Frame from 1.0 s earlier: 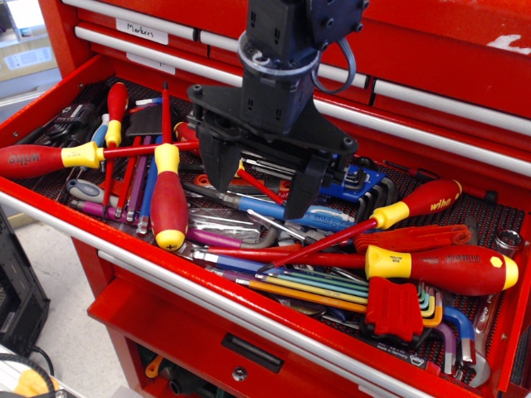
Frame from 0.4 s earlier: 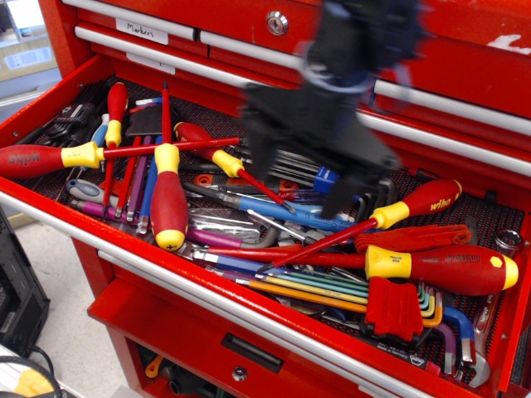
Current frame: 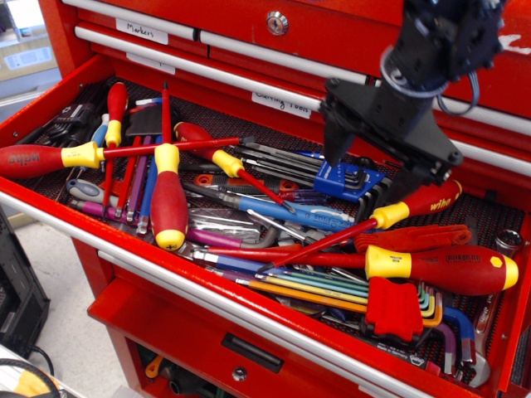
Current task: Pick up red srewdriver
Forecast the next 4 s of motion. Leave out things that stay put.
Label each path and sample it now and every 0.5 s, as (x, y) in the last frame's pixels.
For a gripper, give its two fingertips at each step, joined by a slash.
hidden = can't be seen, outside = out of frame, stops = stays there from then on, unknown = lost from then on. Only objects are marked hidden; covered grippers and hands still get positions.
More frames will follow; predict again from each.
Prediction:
medium red and yellow screwdriver: (383, 218) (383, 218) (383, 218) (381, 217) (378, 216) (382, 216) (395, 233) (399, 243) (348, 194)
red ribbed plastic holder: (412, 240) (412, 240) (412, 241) (412, 243) (412, 244) (416, 245) (424, 247) (420, 248) (416, 239)
black robot gripper: (332, 165)/(388, 204) (359, 168)/(413, 204) (377, 182)/(428, 213) (381, 207)/(428, 229) (384, 207)/(426, 227) (389, 207)/(427, 227) (398, 221)/(435, 239) (396, 233)/(430, 249) (348, 190)/(376, 206)

